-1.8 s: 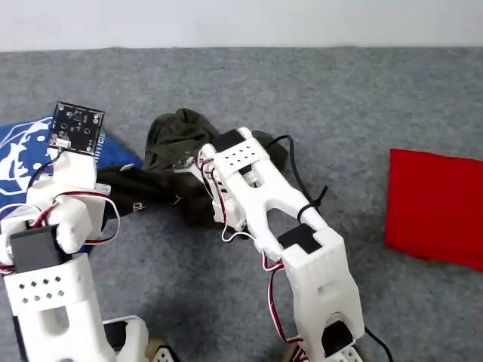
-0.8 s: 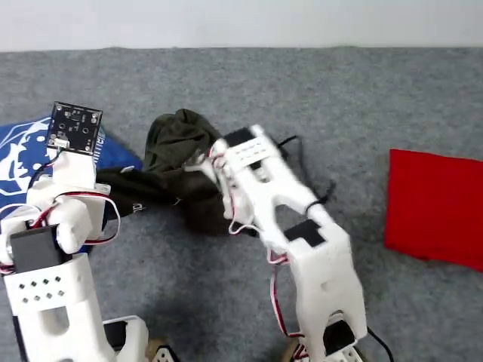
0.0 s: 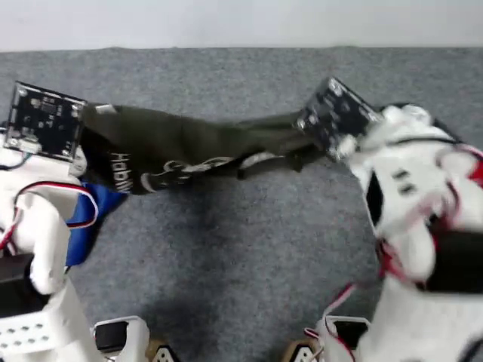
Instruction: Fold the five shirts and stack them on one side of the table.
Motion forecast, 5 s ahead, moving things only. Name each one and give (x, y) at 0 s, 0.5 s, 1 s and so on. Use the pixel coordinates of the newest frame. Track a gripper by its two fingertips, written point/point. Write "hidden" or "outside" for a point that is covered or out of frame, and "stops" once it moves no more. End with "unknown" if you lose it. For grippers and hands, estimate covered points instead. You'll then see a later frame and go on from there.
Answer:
olive green shirt: (204, 145) (283, 158) (283, 202) (280, 213) (274, 198) (269, 187) (270, 163) (271, 165) (269, 198) (269, 212) (270, 218)
left gripper: (65, 128)/(73, 130) (71, 110)/(80, 115) (49, 151)/(60, 156) (62, 149)/(72, 154) (101, 113)/(109, 118) (128, 95)/(135, 100) (141, 70)/(147, 75) (143, 81)/(149, 86) (146, 133)/(152, 137) (151, 172)/(157, 174) (153, 193)/(159, 195)
right gripper: (355, 122)/(349, 128) (474, 69)/(463, 73) (480, 115)/(473, 119) (468, 120)/(462, 124) (435, 92)/(428, 96) (404, 60)/(397, 65) (401, 18)/(394, 23) (395, 33)/(388, 37) (371, 107)/(365, 111) (371, 169)/(364, 171) (376, 206)/(369, 207)

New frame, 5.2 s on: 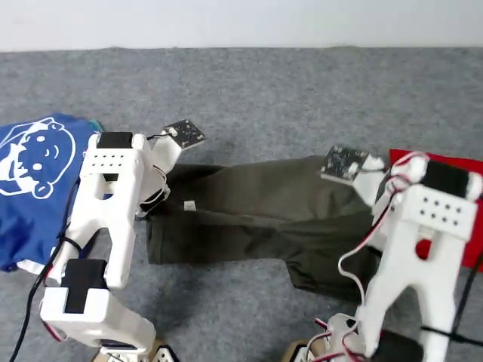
left gripper: (153, 198)/(159, 201) (147, 209)/(158, 210) (140, 220)/(157, 219) (143, 211)/(160, 211) (153, 189)/(166, 191) (139, 179)/(152, 180) (146, 163)/(163, 167) (191, 171)/(206, 180) (263, 202)/(272, 217) (309, 245)/(311, 262) (322, 247)/(325, 264)
right gripper: (378, 216)/(371, 216) (379, 225)/(370, 226) (379, 234)/(369, 235) (369, 222)/(357, 225) (351, 196)/(337, 201) (361, 181)/(346, 185) (367, 176)/(352, 180) (406, 190)/(389, 192) (449, 222)/(430, 219) (448, 249)/(427, 245) (445, 254)/(425, 250)

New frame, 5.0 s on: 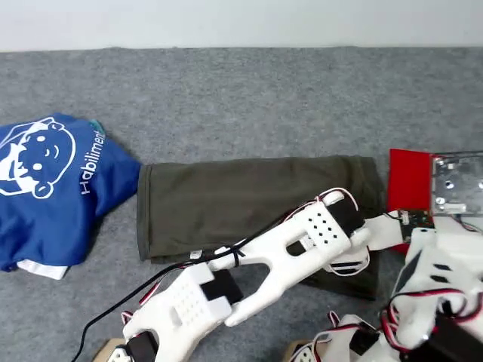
left gripper: (322, 247)/(325, 264) (326, 251)/(328, 267) (325, 265)/(326, 279) (321, 267)/(323, 276) (323, 265)/(325, 270) (331, 259)/(332, 264) (321, 250)/(322, 256) (318, 251)/(320, 257) (315, 240)/(317, 246) (306, 220)/(308, 226) (293, 200)/(297, 207)

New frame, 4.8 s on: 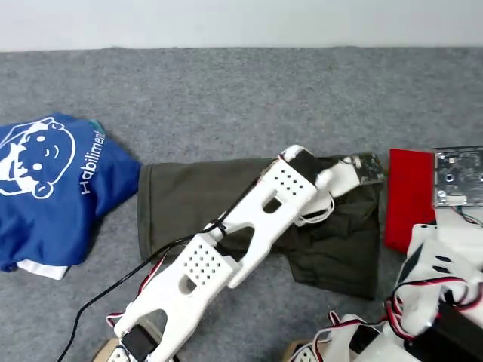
left gripper: (296, 207)/(299, 213) (289, 190)/(294, 198) (278, 182)/(286, 193) (294, 186)/(303, 201) (270, 196)/(280, 208) (271, 207)/(279, 217) (281, 208)/(289, 219) (291, 206)/(299, 219) (306, 225)/(312, 239) (323, 271)/(325, 285) (326, 269)/(327, 274)
right gripper: (447, 251)/(426, 247) (445, 251)/(424, 247) (439, 253)/(420, 250) stops

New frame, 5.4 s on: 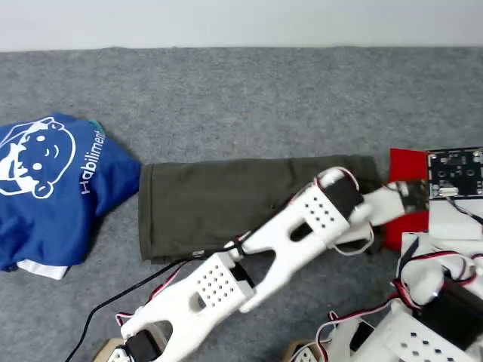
olive green shirt: (260, 208) (257, 207) (254, 205) (252, 204) (252, 204) (252, 204) (252, 204) (252, 204) (252, 204) (253, 204) (239, 201)
left gripper: (325, 235)/(327, 240) (306, 217)/(310, 222) (288, 199)/(293, 205) (264, 183)/(271, 189) (233, 168)/(244, 175) (188, 158)/(204, 164) (142, 185)/(163, 186) (140, 210)/(166, 211) (143, 214)/(173, 218) (157, 218)/(169, 221) (144, 201)/(151, 202)
right gripper: (437, 255)/(417, 251) (437, 255)/(417, 251) (437, 255)/(417, 251) (435, 256)/(416, 252) (431, 259)/(412, 255) (427, 262)/(408, 258) stops

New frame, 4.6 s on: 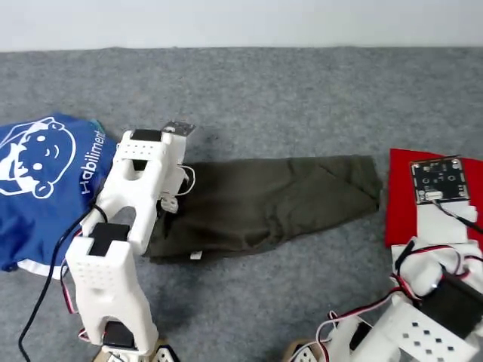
olive green shirt: (253, 204) (235, 200) (254, 200) (272, 200) (291, 201) (289, 201) (289, 201) (290, 207) (291, 212) stops
left gripper: (160, 219)/(168, 221) (140, 196)/(147, 198) (195, 195)/(203, 199) (251, 193)/(258, 201) (306, 192)/(314, 202) (261, 171)/(272, 182) (248, 194)/(259, 203) (279, 220)/(286, 229) (271, 202)/(279, 213) (209, 166)/(226, 175) (113, 171)/(133, 175)
right gripper: (426, 263)/(407, 259) (426, 263)/(407, 259) (426, 263)/(407, 259) (426, 263)/(407, 259) (426, 263)/(407, 259) (426, 263)/(407, 259) (426, 263)/(407, 259) (426, 263)/(407, 259) (426, 263)/(407, 259) (411, 246)/(392, 243) (369, 208)/(351, 208)

